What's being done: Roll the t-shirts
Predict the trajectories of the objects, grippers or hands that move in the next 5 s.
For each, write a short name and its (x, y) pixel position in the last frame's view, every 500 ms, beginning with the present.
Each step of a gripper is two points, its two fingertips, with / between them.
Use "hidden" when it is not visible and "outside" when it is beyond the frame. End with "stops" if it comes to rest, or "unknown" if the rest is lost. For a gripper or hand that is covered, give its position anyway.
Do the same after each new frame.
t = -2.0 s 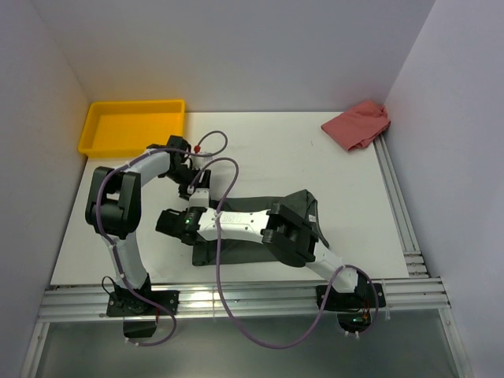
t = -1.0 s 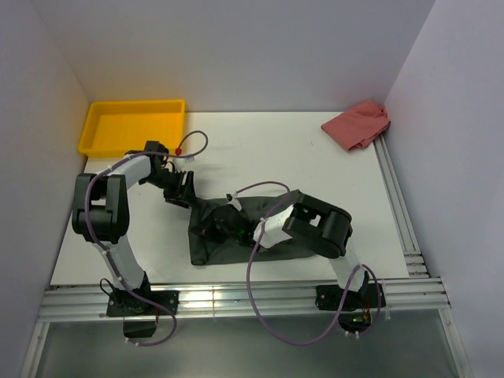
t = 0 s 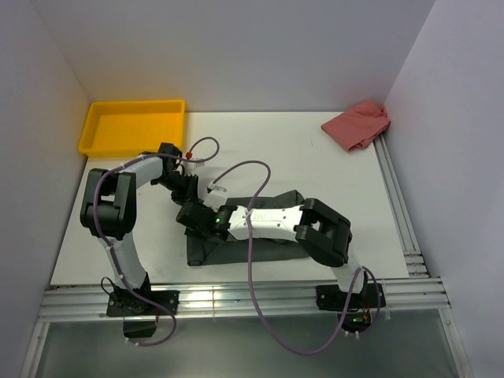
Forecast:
robot's left gripper: (198, 210)/(200, 210) (199, 210)/(200, 210) (199, 210)/(200, 210) (200, 210)/(201, 210) (198, 200)/(208, 201) (191, 196)/(201, 196) (197, 213)/(204, 212) (202, 214)/(204, 214) stops
robot's right gripper: (190, 229)/(203, 232) (182, 234)/(197, 235) (186, 243)/(201, 242) (192, 257)/(203, 256) (200, 254)/(201, 254) (205, 251)/(206, 252) (200, 252)/(200, 253) (195, 249)/(206, 253) (190, 244)/(203, 246) (191, 241)/(204, 242) (193, 246)/(205, 246)

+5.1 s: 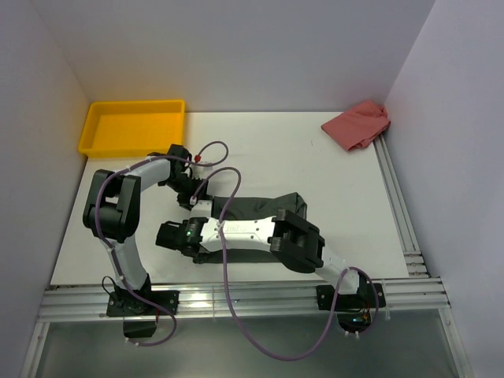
robot's left gripper: (201, 214)/(207, 214) (200, 197)/(209, 198) (193, 198)/(202, 198) (195, 209)/(203, 209) (202, 216)/(202, 216) (201, 215)/(202, 216) (202, 216)/(202, 216) (201, 216)/(204, 216) (198, 207)/(206, 209) (186, 195)/(194, 195) (192, 206)/(199, 207)
robot's right gripper: (194, 247)/(206, 247) (202, 248)/(203, 248) (199, 244)/(199, 244) (196, 246)/(196, 246) (191, 245)/(197, 249) (193, 240)/(205, 243) (187, 237)/(199, 238) (193, 243)/(205, 243) (195, 244)/(204, 244) (201, 245)/(201, 245) (206, 252)/(206, 252)

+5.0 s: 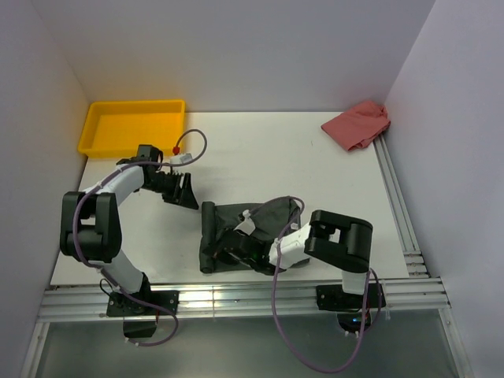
dark grey t-shirt: (251, 235) (248, 238) (244, 236) (243, 235) (243, 235) (243, 235) (245, 235) (245, 236) (242, 237) (240, 236) (235, 221)
robot's left gripper: (191, 206)/(198, 207) (205, 219)/(211, 220) (205, 211)/(205, 211) (204, 210)/(204, 210) (205, 209)/(205, 209) (205, 209)/(205, 209) (203, 200)/(212, 202) (195, 199)/(203, 200) (201, 215)/(206, 214) (204, 211)/(205, 211) (196, 196)/(196, 196)
robot's right gripper: (206, 251)/(206, 251) (204, 253)/(204, 253) (197, 241)/(210, 246) (191, 234)/(205, 236) (190, 238)/(204, 239) (194, 248)/(203, 248) (201, 251)/(202, 251) (200, 253)/(200, 253) (198, 255)/(199, 256) (188, 247)/(199, 252) (195, 232)/(210, 234)

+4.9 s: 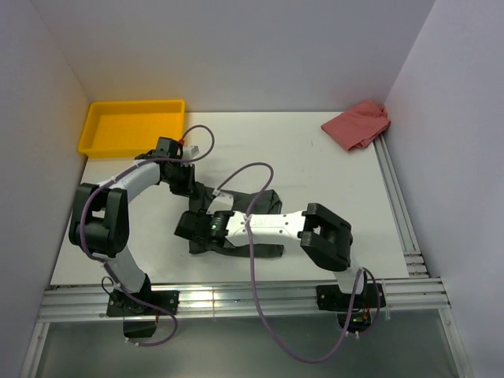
robot's left gripper: (197, 197)/(197, 197) (195, 197)/(195, 197) (190, 195)/(200, 196) (187, 190)/(200, 190) (190, 191)/(197, 191) (194, 194)/(195, 194) (196, 195)/(196, 195) (197, 195)/(197, 195) (192, 195)/(201, 196) (190, 193)/(203, 194) (185, 190)/(200, 190)
robot's right gripper: (199, 235)/(213, 238) (189, 231)/(203, 232) (196, 233)/(197, 233) (199, 232)/(200, 232) (193, 230)/(193, 230) (187, 228)/(192, 232) (190, 224)/(199, 227) (185, 224)/(195, 226) (188, 229)/(200, 230) (191, 231)/(201, 231) (194, 232)/(194, 232)

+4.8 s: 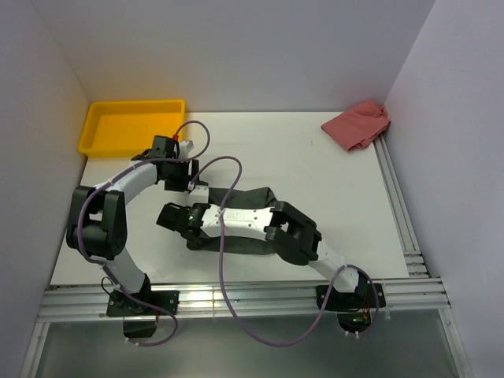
robot's left gripper: (185, 190)/(201, 191) (186, 190)/(199, 190) (189, 190)/(198, 191) (190, 195)/(202, 195) (192, 197)/(205, 197) stops
robot's right gripper: (195, 232)/(195, 232) (193, 232)/(193, 232) (193, 235)/(193, 235) (191, 235)/(191, 235) (190, 235)/(190, 235) (189, 235)/(189, 235) (188, 235)/(188, 235) (193, 232)/(199, 234) (181, 218)/(191, 220) (188, 228)/(198, 228) (185, 237)/(198, 237)

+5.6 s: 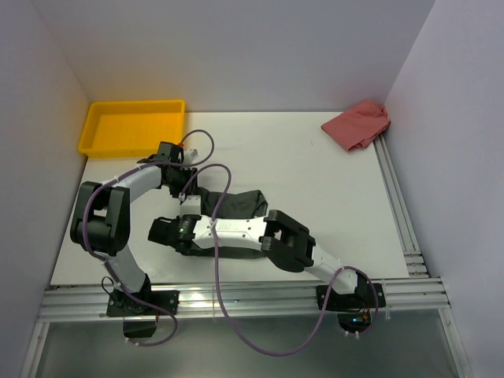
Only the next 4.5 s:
robot's right gripper: (190, 241)/(196, 241) (194, 241)/(195, 242) (195, 241)/(196, 242) (184, 238)/(190, 242) (184, 233)/(197, 236) (178, 230)/(191, 231) (183, 236)/(196, 237) (184, 239)/(195, 239) (190, 239)/(190, 239) (194, 239)/(194, 240)

